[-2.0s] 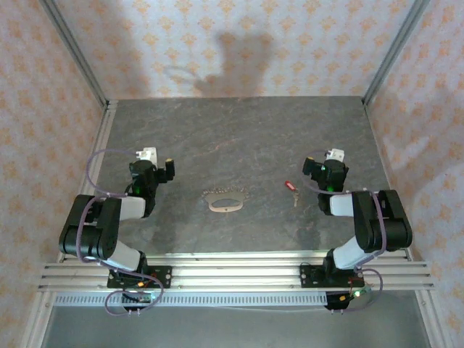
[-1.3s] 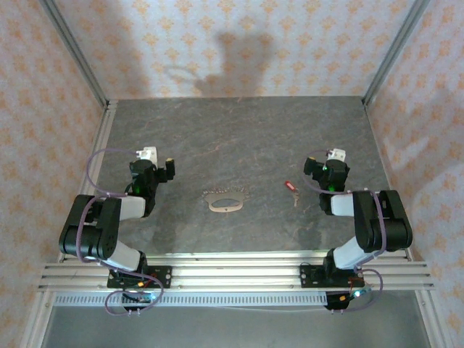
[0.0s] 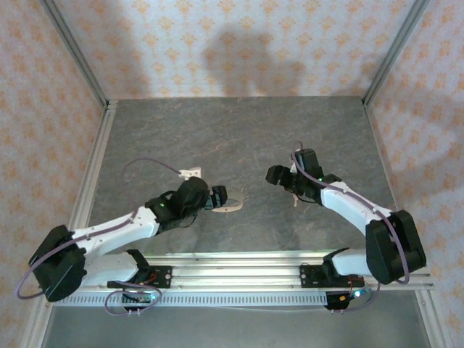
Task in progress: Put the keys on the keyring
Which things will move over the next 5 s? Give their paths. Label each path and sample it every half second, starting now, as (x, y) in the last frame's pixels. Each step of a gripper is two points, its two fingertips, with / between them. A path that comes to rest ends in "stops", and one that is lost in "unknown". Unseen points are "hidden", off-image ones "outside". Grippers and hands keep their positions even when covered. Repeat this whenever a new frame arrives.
metal key holder with rings: (225, 199) (225, 199) (225, 199) (225, 191) (224, 190) stops
robot's left gripper: (200, 193)/(222, 190) (210, 199)/(233, 195) (213, 193)/(235, 188) (212, 179)/(233, 173) (218, 163)/(238, 157) (196, 173)/(217, 166) (187, 175)/(208, 168) stops
robot's right gripper: (270, 175)/(286, 182) (274, 180)/(290, 187) (273, 182)/(287, 188) (260, 192)/(274, 196) (247, 193)/(260, 193) (238, 199)/(248, 195) (240, 197)/(248, 193) (239, 196)/(246, 192) (240, 194)/(245, 190) (242, 191)/(245, 189) (242, 189)/(245, 187)

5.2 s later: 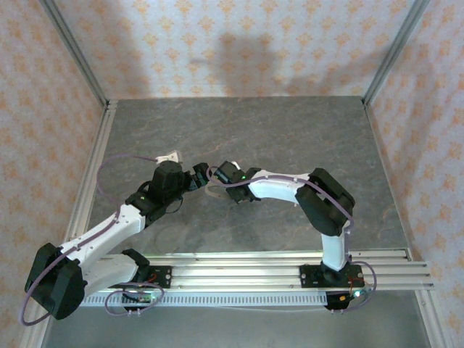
metal key holder with rings: (223, 187) (225, 185) (232, 176) (232, 171) (228, 169) (242, 170) (231, 168) (229, 186) stops
robot's left gripper: (187, 176)/(207, 168) (187, 177)/(208, 169) (189, 177)/(209, 168) (193, 171)/(211, 163) (206, 159)/(219, 155) (207, 166)/(222, 159) (209, 167)/(225, 159) (203, 167)/(220, 160) stops
robot's right gripper: (242, 188)/(244, 187) (241, 188)/(241, 188) (237, 159)/(237, 159) (238, 156)/(238, 156) (241, 152)/(241, 152) (249, 155)/(249, 155) (238, 155)/(238, 155) (248, 192)/(248, 192) (249, 195)/(249, 195) stops

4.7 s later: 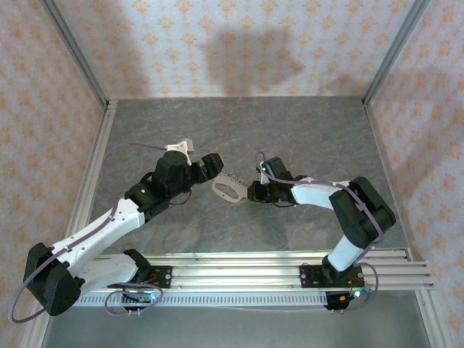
metal key holder with rings: (231, 188) (231, 188) (231, 188) (230, 187) (243, 166) (230, 152) (240, 156) stops
robot's left gripper: (203, 166)/(220, 159) (203, 165)/(221, 158) (203, 165)/(221, 158) (203, 165)/(220, 158) (194, 156)/(210, 147) (209, 139)/(220, 136) (225, 132)/(230, 132) (230, 127)/(234, 128) (231, 129)/(235, 130) (237, 133)/(238, 133) (240, 134)/(240, 134)
robot's right gripper: (249, 195)/(251, 195) (248, 194)/(251, 195) (248, 196)/(251, 196) (249, 194)/(249, 194) (252, 142)/(252, 142) (244, 136)/(244, 136) (238, 138)/(238, 138) (238, 137)/(238, 137) (240, 136)/(240, 136) stops

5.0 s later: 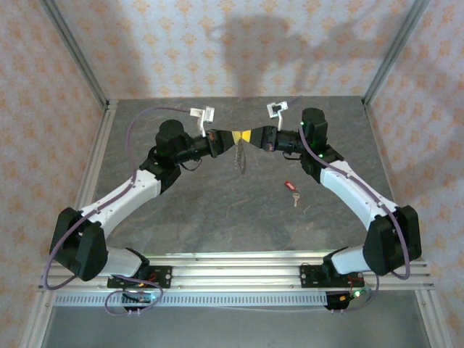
metal key holder with rings: (240, 156) (239, 157) (255, 156) (256, 150) (259, 146) (259, 145) (257, 147) (259, 146) (259, 142) (258, 130) (257, 132)
robot's left gripper: (240, 134)/(240, 134) (242, 134)/(242, 134) (245, 139)/(245, 139) (252, 124)/(252, 124) (255, 123)/(255, 123) (257, 122)/(257, 122) (257, 122)/(257, 122) (258, 120)/(258, 120) (258, 117)/(258, 117) (241, 105)/(249, 105) (241, 100)/(248, 96)
robot's right gripper: (242, 135)/(242, 135) (243, 134)/(244, 134) (265, 125)/(268, 125) (264, 125)/(267, 126) (266, 124)/(268, 124) (265, 125)/(267, 124) (265, 124)/(266, 123) (262, 123)/(263, 123) (263, 120)/(263, 120) (267, 111)/(267, 111) (264, 111)/(264, 111)

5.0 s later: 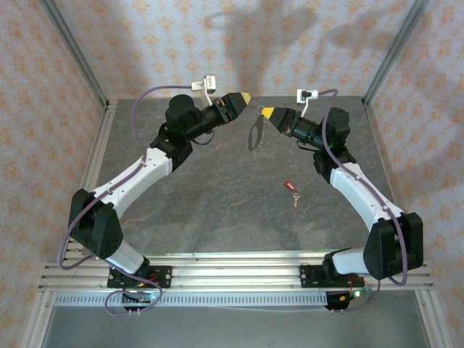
metal key holder with rings: (257, 132) (256, 134) (252, 135) (250, 136) (254, 136) (257, 137) (260, 138) (255, 138) (256, 145) (244, 149) (244, 147)
robot's left gripper: (241, 100)/(248, 96) (244, 103)/(251, 99) (249, 108)/(253, 105) (250, 109)/(254, 106) (252, 111)/(255, 109) (255, 114)/(257, 113) (256, 115)/(256, 114) (256, 115)/(256, 115) (257, 124)/(257, 124) (240, 128)/(240, 128) (238, 129)/(238, 129)
robot's right gripper: (264, 111)/(264, 111) (259, 114)/(259, 114) (258, 116)/(258, 116) (259, 116)/(259, 116) (259, 116)/(259, 116) (259, 115)/(259, 115) (259, 115)/(259, 115) (259, 116)/(259, 116) (291, 111)/(297, 116) (298, 133)/(314, 150) (298, 174)/(307, 182)

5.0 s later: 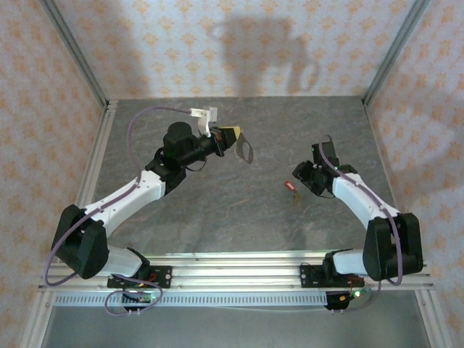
robot's right gripper: (298, 174)/(307, 182) (295, 187)/(304, 194) (290, 185)/(297, 189) (288, 183)/(295, 188) (292, 185)/(302, 192) (288, 185)/(294, 189) (285, 186)/(290, 189) (286, 187)/(289, 189) (286, 183)/(294, 188) (292, 186)/(300, 193) (283, 187)/(290, 192)

